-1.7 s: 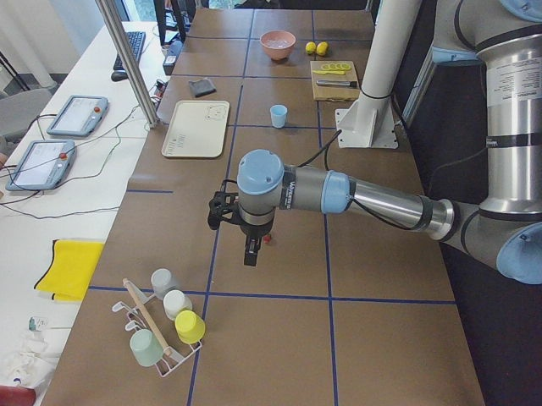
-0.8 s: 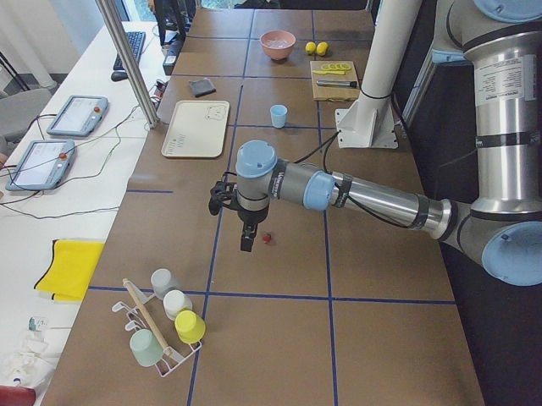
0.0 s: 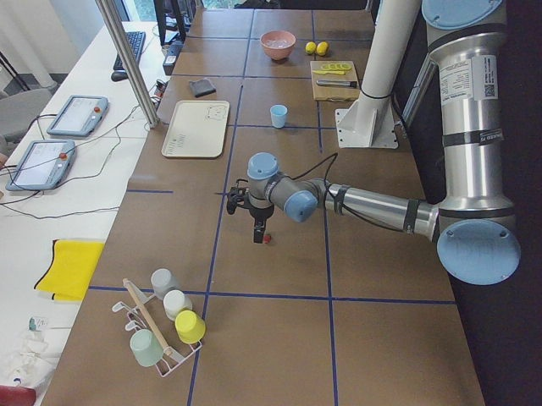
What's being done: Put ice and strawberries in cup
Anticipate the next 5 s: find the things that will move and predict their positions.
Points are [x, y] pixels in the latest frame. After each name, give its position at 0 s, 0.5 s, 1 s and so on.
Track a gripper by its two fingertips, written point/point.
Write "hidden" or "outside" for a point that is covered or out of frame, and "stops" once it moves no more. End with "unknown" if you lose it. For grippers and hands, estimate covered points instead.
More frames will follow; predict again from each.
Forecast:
small red strawberry: [267, 239] hidden hidden hidden [267, 239] [266, 227] [265, 213] [263, 192] [260, 157] [260, 129] [266, 114]
robot's left gripper: [259, 242]/[263, 220] [264, 246]/[267, 225] [264, 252]/[268, 231] [264, 248]/[267, 228] [265, 244]/[267, 226] [266, 238]/[267, 231] [264, 221]/[265, 214] [263, 200]/[264, 192] [253, 161]/[255, 154] [261, 129]/[263, 123] [266, 113]/[267, 108]

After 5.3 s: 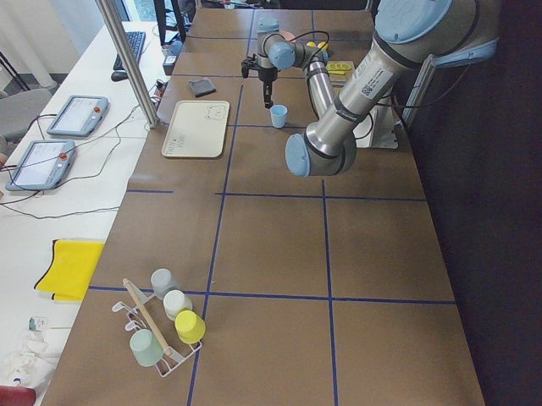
robot's left gripper: [268, 108]/[268, 104] [275, 110]/[275, 106] [277, 111]/[277, 105] [272, 115]/[273, 103] [256, 144]/[261, 129] [236, 180]/[247, 163] [240, 231]/[251, 208] [248, 281]/[258, 252] [254, 300]/[260, 268] stops

